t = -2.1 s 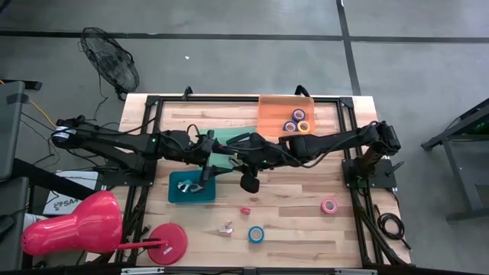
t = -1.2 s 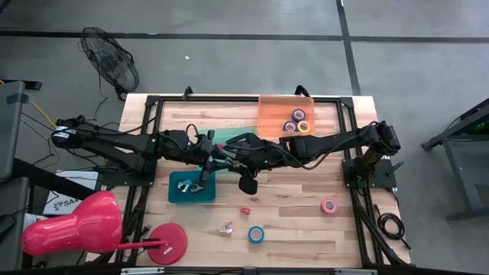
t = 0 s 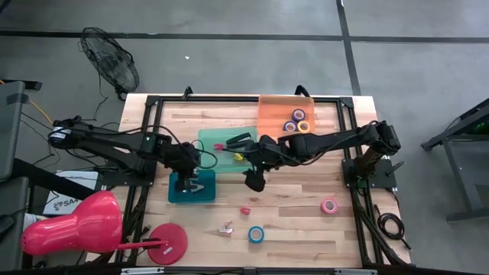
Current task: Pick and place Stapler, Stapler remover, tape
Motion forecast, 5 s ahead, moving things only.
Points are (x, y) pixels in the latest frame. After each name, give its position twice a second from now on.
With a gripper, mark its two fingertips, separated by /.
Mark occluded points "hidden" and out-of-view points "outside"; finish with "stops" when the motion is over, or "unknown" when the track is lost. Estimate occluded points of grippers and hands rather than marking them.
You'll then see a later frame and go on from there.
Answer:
teal metal staple remover: (195, 186) (196, 187) (198, 187) (201, 185) (206, 183) stops
robot's left gripper: (198, 172)/(198, 176) (195, 177)/(195, 180) (196, 179)/(197, 184) (199, 176)/(200, 186) (199, 176)/(199, 190) stops
robot's right gripper: (244, 174)/(249, 160) (248, 175)/(254, 162) (251, 183)/(257, 169) (261, 194)/(267, 180) (267, 216)/(272, 201) (262, 230)/(266, 215) (258, 234)/(260, 219) (257, 231)/(258, 223) (262, 225)/(262, 224) (270, 202)/(271, 200) (274, 154)/(275, 153)

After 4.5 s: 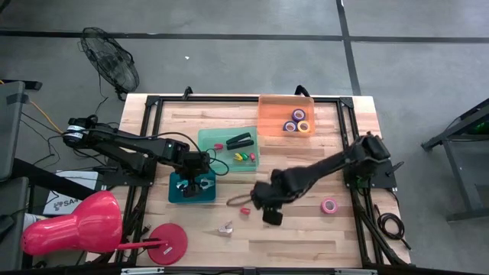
robot's left gripper: (198, 177)/(199, 191) (198, 177)/(200, 191) (200, 176)/(203, 189) (205, 176)/(210, 188) (216, 166)/(222, 178) (222, 156)/(229, 168) (222, 156)/(230, 167) (225, 155)/(232, 166) (225, 162)/(230, 175) (223, 167)/(226, 180) (220, 169)/(222, 184)
robot's right gripper: (270, 202)/(271, 200) (274, 154)/(275, 153) (286, 110)/(287, 109) (288, 103)/(289, 102) (285, 105)/(286, 104) (289, 105)/(290, 103) (287, 108)/(291, 102) (289, 103)/(294, 96) (301, 110)/(307, 104) (303, 132)/(311, 126) (296, 167)/(305, 161)

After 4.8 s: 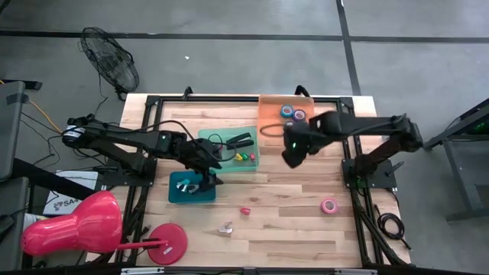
robot's left gripper: (222, 168)/(224, 183) (216, 175)/(217, 190) (214, 177)/(216, 193) (214, 177)/(216, 193) (214, 178)/(216, 193) (214, 178)/(216, 194) (214, 178)/(216, 193) (214, 178)/(217, 193) (215, 177)/(218, 192) (218, 176)/(220, 191) (222, 170)/(228, 183)
robot's right gripper: (298, 153)/(306, 147) (285, 185)/(293, 179) (276, 200)/(285, 194) (269, 213)/(276, 207) (275, 217)/(282, 212) (308, 208)/(315, 205) (315, 210)/(327, 207) (319, 209)/(324, 208) (307, 208)/(308, 207) (286, 175)/(287, 174) (278, 123)/(279, 122)

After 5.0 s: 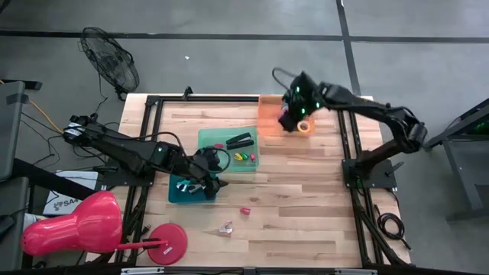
robot's left gripper: (222, 170)/(228, 183) (223, 154)/(231, 165) (223, 152)/(231, 162) (222, 152)/(230, 163) (220, 159)/(227, 170) (210, 170)/(216, 183) (212, 185)/(213, 200) (213, 196)/(213, 213) (217, 211)/(216, 228) (220, 220)/(220, 236) (222, 222)/(221, 239)
robot's right gripper: (278, 123)/(279, 122) (269, 110)/(269, 109) (272, 114)/(273, 113) (273, 118)/(274, 116) (274, 122)/(278, 116) (278, 119)/(283, 112) (283, 129)/(289, 121) (284, 150)/(291, 140) (285, 162)/(290, 151) stops

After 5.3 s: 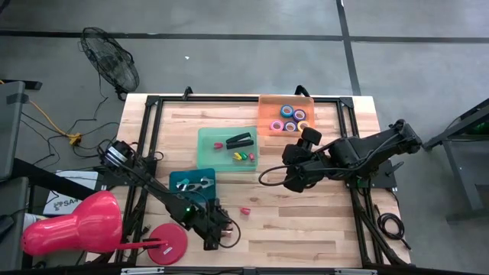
pale pink metal staple remover: (226, 228) (226, 228) hidden hidden hidden hidden hidden hidden (198, 184) stops
robot's left gripper: (225, 220)/(225, 236) (226, 220)/(226, 234) (228, 227)/(228, 232) (204, 186)/(206, 190) (194, 180)/(196, 184) (192, 183)/(194, 187) (193, 180)/(195, 186) (191, 176)/(196, 189) (190, 161)/(195, 176) (181, 162)/(185, 176) (178, 159)/(181, 173)
robot's right gripper: (285, 161)/(289, 149) (284, 160)/(289, 148) (284, 160)/(289, 148) (284, 158)/(289, 146) (284, 157)/(289, 145) (285, 159)/(289, 147) (284, 160)/(288, 148) (282, 163)/(288, 152) (268, 186)/(273, 174) (258, 210)/(261, 199) (245, 220)/(248, 209)

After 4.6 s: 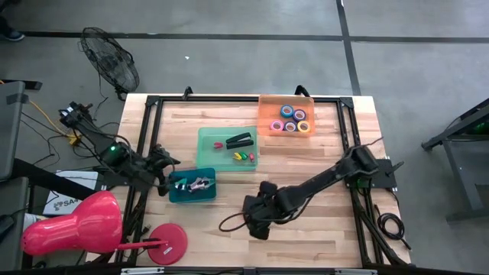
robot's left gripper: (181, 163)/(184, 177) (177, 158)/(180, 172) (177, 159)/(179, 172) (176, 159)/(179, 172) (177, 158)/(180, 170) (176, 163)/(178, 176) (180, 152)/(183, 165) (182, 156)/(185, 166) (191, 167)/(192, 177) (191, 162)/(190, 173) (194, 158)/(190, 171)
robot's right gripper: (254, 216)/(257, 204) (245, 218)/(248, 208) (245, 215)/(247, 208) (245, 210)/(246, 208) (239, 167)/(239, 165) (243, 149)/(243, 147) (243, 147)/(243, 145) (241, 149)/(241, 147) (242, 152)/(242, 144) (243, 150)/(243, 143) (238, 138)/(237, 131)

